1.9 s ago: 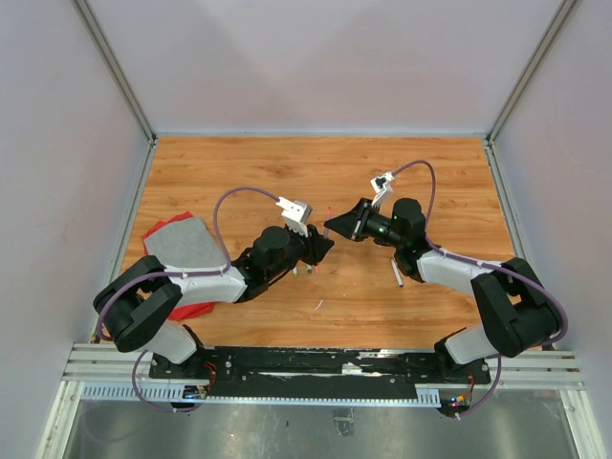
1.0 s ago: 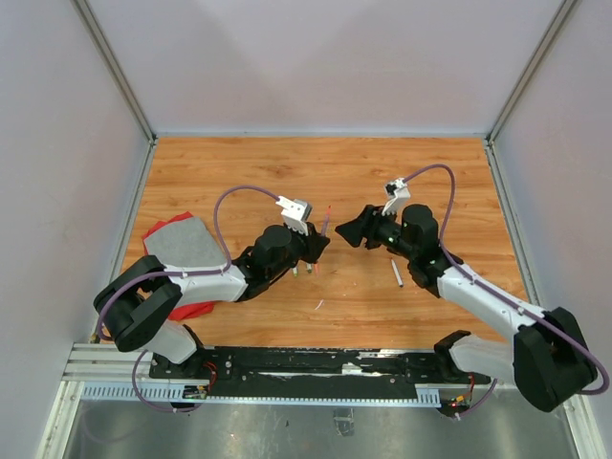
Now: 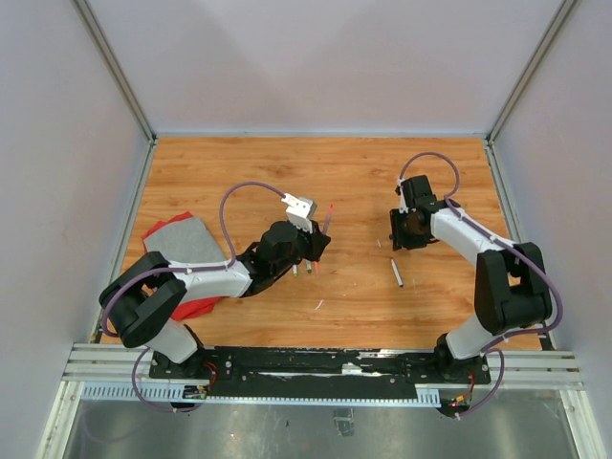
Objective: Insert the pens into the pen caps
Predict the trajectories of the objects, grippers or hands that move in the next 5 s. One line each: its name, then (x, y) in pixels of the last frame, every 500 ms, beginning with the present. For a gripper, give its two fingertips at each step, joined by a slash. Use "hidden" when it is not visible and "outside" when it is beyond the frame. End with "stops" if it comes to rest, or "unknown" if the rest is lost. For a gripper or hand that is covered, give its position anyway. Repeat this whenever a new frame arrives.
purple pen with pink tip: (326, 226) (326, 226) (326, 226) (326, 226) (321, 224) (302, 216) (295, 214) stops
robot's left gripper: (327, 236)/(330, 238) (327, 236)/(329, 238) (327, 236)/(329, 238) (327, 236)/(329, 238) (324, 234)/(327, 235) (305, 224)/(308, 224) (295, 225)/(298, 225) stops
robot's right gripper: (395, 248)/(407, 247) (397, 246)/(408, 245) (398, 247)/(407, 246) (403, 244)/(409, 243) (405, 236)/(408, 236) (349, 256)/(352, 253) (344, 290)/(345, 287) (340, 294)/(350, 278) (337, 262)/(367, 257) (338, 272)/(365, 286) (334, 282)/(357, 294)

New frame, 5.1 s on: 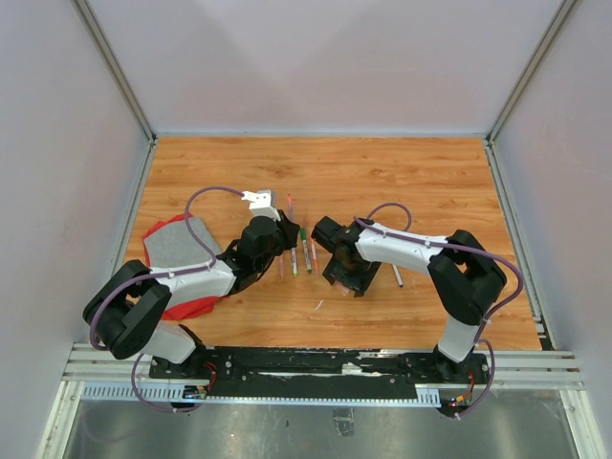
robot's right gripper: (335, 284)/(356, 295) (338, 287)/(351, 294) (345, 280)/(357, 285) (347, 277)/(358, 272) (346, 286)/(354, 277) (345, 291)/(353, 280) (334, 280)/(352, 261) (339, 263)/(366, 265) (345, 272)/(369, 284) (341, 282)/(357, 290) (343, 283)/(356, 290)

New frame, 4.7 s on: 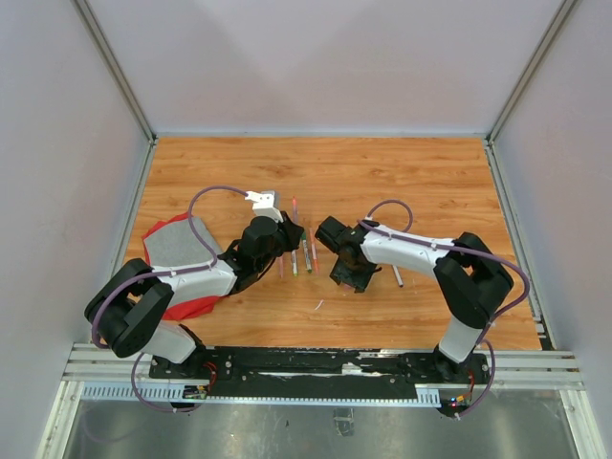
purple pen with pink tip: (295, 217) (295, 217) (296, 217) (303, 220) (312, 226) (321, 230) (326, 232) (328, 233) stops
translucent pink pen cap: (347, 285) (346, 285) (347, 283) hidden hidden (369, 224) (363, 221) (352, 216) (349, 208) (346, 202) (343, 202)
robot's left gripper: (299, 228)/(302, 227) (299, 228)/(302, 228) (299, 228)/(302, 227) (305, 231)/(307, 231) (315, 236)/(318, 237) (322, 239)/(325, 240) (329, 242)/(332, 244) stops
robot's right gripper: (342, 283)/(356, 290) (344, 284)/(354, 289) (346, 284)/(348, 285) (355, 266)/(357, 267) (372, 238)/(373, 238) (370, 231)/(371, 231) (358, 222)/(359, 222) (349, 219)/(350, 219) (346, 209)/(347, 209) (343, 203)/(344, 203) (338, 205)/(339, 205)

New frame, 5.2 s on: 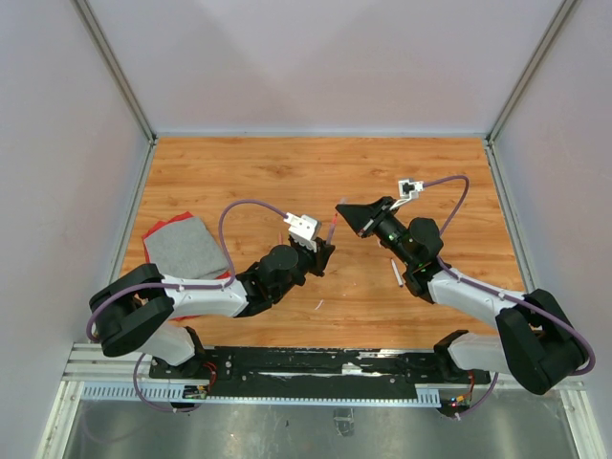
purple pen with pink tip: (330, 234) (330, 235) (329, 235) (325, 246) (321, 256) (317, 266) (311, 274) (322, 273) (330, 274) (325, 251) (325, 252)
translucent pink pen cap: (341, 204) (340, 207) (336, 215) (331, 227) (326, 240) (320, 252) (314, 261) (326, 256) (340, 255) (330, 234) (330, 235)
robot's left gripper: (331, 244)/(334, 245) (331, 244)/(334, 245) (331, 244)/(334, 245) (329, 248)/(332, 249) (323, 263)/(326, 265) (317, 275)/(319, 277) (311, 283)/(314, 285) (328, 282)/(330, 284) (335, 280)/(336, 283) (329, 265)/(331, 268) (329, 266)/(331, 269)
robot's right gripper: (338, 206)/(339, 206) (338, 208)/(339, 208) (333, 216)/(334, 216) (332, 223)/(333, 223) (325, 241)/(326, 241) (318, 256)/(320, 256) (311, 265)/(313, 264) (321, 263)/(322, 262) (338, 261)/(341, 258) (351, 247)/(373, 235) (331, 232)/(355, 224)

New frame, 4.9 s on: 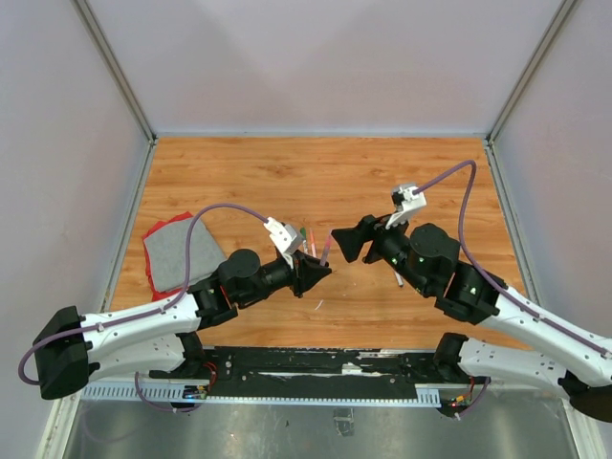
purple pen with pink tip: (325, 251) (325, 253) (326, 258) (328, 269) (332, 257) (334, 243) (336, 243) (337, 242) (337, 244) (334, 249) (330, 254)
translucent pink pen cap: (330, 235) hidden (330, 241) (334, 252) (338, 239) (341, 225) (341, 224) (342, 222) hidden hidden hidden
robot's left gripper: (329, 266)/(331, 269) (330, 267)/(332, 270) (331, 271)/(333, 274) (334, 283)/(336, 286) (337, 272)/(339, 275) (333, 256)/(335, 259) (334, 256)/(336, 258) (331, 255)/(339, 263) (298, 235)/(319, 244) (254, 228)/(285, 234) (233, 234)/(266, 239)
robot's right gripper: (334, 230)/(357, 223) (322, 234)/(334, 229) (324, 238)/(326, 237) (325, 254)/(326, 252) (338, 252)/(347, 242) (348, 240)/(361, 231) (325, 240)/(336, 235) (324, 240)/(327, 239) (338, 229)/(342, 229) (332, 249)/(335, 249) (328, 257)/(331, 256)

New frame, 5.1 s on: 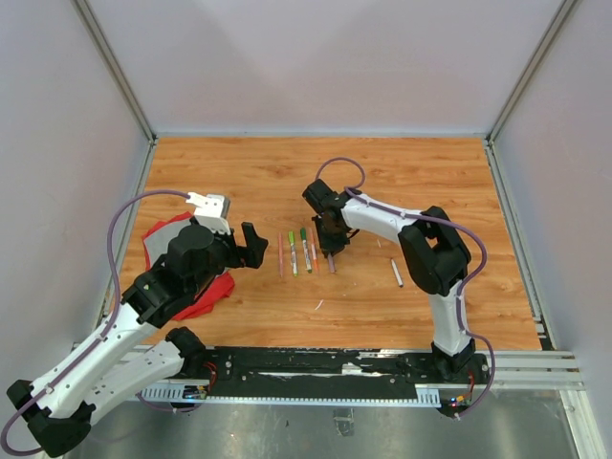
white pen: (397, 273) (397, 273) (397, 273) (397, 273) (397, 273) (396, 272) (382, 262) (358, 251) (338, 246) (328, 247) (325, 247)
robot's left gripper: (232, 235)/(266, 239) (232, 235)/(266, 239) (233, 235)/(266, 240) (234, 236)/(267, 241) (234, 236)/(267, 241) (234, 236)/(268, 241) (246, 239)/(277, 241) (284, 245)/(311, 251) (309, 249)/(328, 257) (318, 251)/(328, 256) (325, 255)/(326, 255)
robot's right gripper: (327, 255)/(330, 255) (323, 255)/(332, 254) (356, 245)/(368, 243) (391, 263)/(402, 263) (392, 270)/(400, 270) (395, 270)/(399, 270) (386, 256)/(388, 256) (354, 246)/(355, 246) (339, 238)/(340, 238) (326, 245)/(327, 245) (324, 245)/(325, 245)

